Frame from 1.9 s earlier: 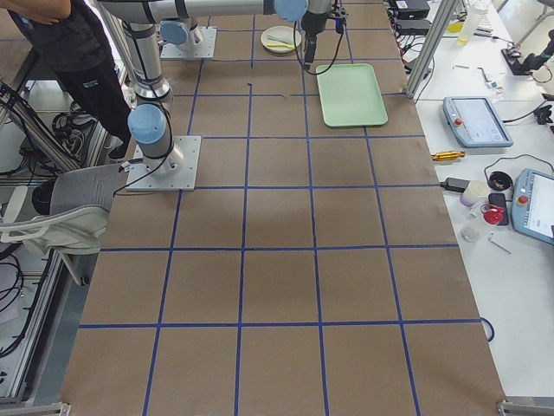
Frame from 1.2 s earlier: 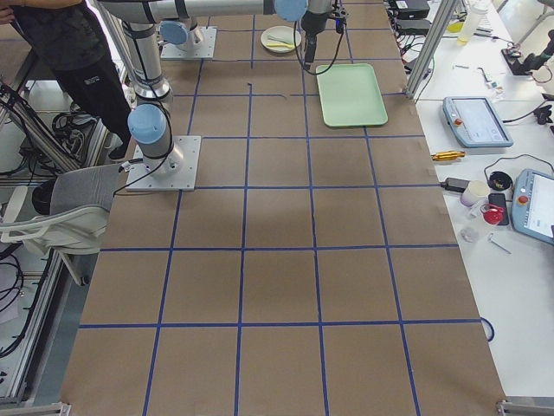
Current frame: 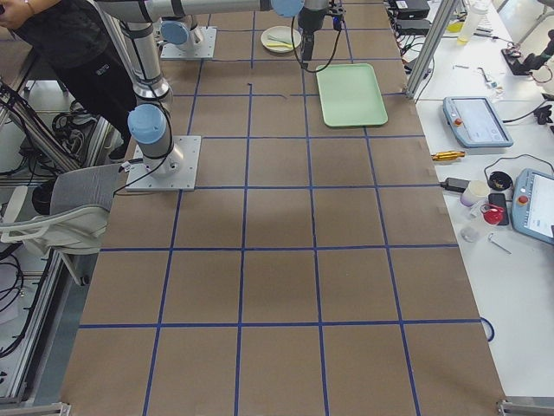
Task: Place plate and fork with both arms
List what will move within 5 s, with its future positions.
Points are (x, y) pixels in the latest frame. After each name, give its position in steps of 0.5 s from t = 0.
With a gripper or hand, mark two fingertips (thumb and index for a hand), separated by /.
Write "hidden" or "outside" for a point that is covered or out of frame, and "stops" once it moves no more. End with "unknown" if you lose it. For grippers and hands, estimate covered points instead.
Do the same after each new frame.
round white plate: (280, 39) (280, 39) (280, 39) (280, 39) (280, 39) (280, 39) (280, 39) (280, 37) (298, 40) (320, 43) (340, 50)
yellow plastic fork: (280, 45) (280, 45) (280, 45) (280, 45) (280, 45) (280, 45) (279, 44) (279, 42) (298, 45) (319, 49) (340, 56)
pale green spoon: (280, 38) (280, 38) (280, 38) (280, 38) (280, 38) (280, 38) (279, 38) (279, 37) (297, 39) (317, 43) (336, 50)
human hand on the right: (2, 10)/(1, 23) (2, 17)/(1, 29) (5, 21)/(1, 35) (13, 23)/(3, 40) outside outside outside outside outside outside outside
robot's left gripper: outside/(288, 4) outside/(288, 4) outside/(293, 1) outside/(294, 4) (295, 8)/(291, 15) (291, 22)/(286, 27) (285, 29)/(282, 31) (283, 29)/(283, 29) (288, 22)/(288, 22) (304, 22)/(304, 22) (333, 39)/(333, 40)

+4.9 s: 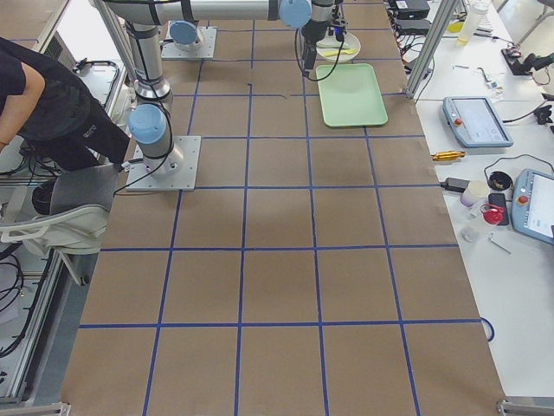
round white plate: (338, 46) (353, 72) (353, 86) (353, 91) stops
yellow plastic fork: (338, 52) (353, 80) (354, 93) (354, 98) stops
pale green spoon: (334, 46) (348, 73) (349, 86) (348, 90) stops
human hand on the right: outside (2, 101)/(8, 118) (1, 68)/(1, 81) outside outside (67, 23)/(67, 34) (65, 37)/(64, 48) (64, 52)/(62, 61) (68, 58)/(65, 67) (70, 57)/(68, 68) (70, 51)/(69, 62)
robot's left gripper: (329, 35)/(329, 36) (345, 61)/(346, 61) (346, 74)/(346, 74) (344, 79)/(345, 79) (346, 65)/(349, 69) (330, 21)/(330, 30) (317, 9)/(317, 19) (315, 11)/(315, 20) stops
robot's right gripper: (305, 61)/(305, 76) (305, 61)/(305, 77) (305, 61)/(305, 77) (305, 61)/(305, 77) (317, 64)/(317, 80) (341, 73)/(343, 88) (351, 84)/(353, 94) (347, 90)/(349, 99) (346, 94)/(348, 103) stops

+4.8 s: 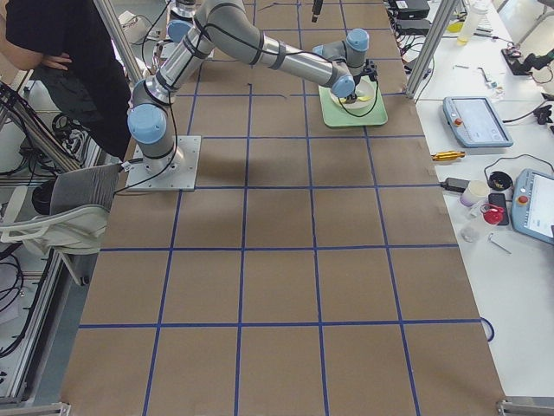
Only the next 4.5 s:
yellow plastic fork: (353, 101) (358, 95) (362, 90) (358, 100) (354, 111) (352, 115) stops
human hand on the right: (69, 56)/(68, 68) (71, 44)/(69, 54) (73, 31)/(70, 40) (77, 22)/(73, 31) (82, 13)/(77, 22) (84, 10)/(79, 18) stops
robot's left gripper: (313, 13)/(313, 22) (313, 12)/(312, 21) (313, 12)/(312, 21) (313, 12)/(313, 21) (312, 12)/(311, 22) (311, 10)/(310, 19) outside/(308, 7) outside/(302, 3) outside/(298, 9) outside/(294, 4)
robot's right gripper: (346, 99)/(347, 103) (348, 95)/(349, 99) (355, 90)/(356, 95) (356, 103)/(357, 107) (348, 111)/(349, 115) (347, 108)/(348, 119) (341, 88)/(344, 104) (310, 65)/(313, 80) (296, 61)/(298, 77) (295, 59)/(297, 75)

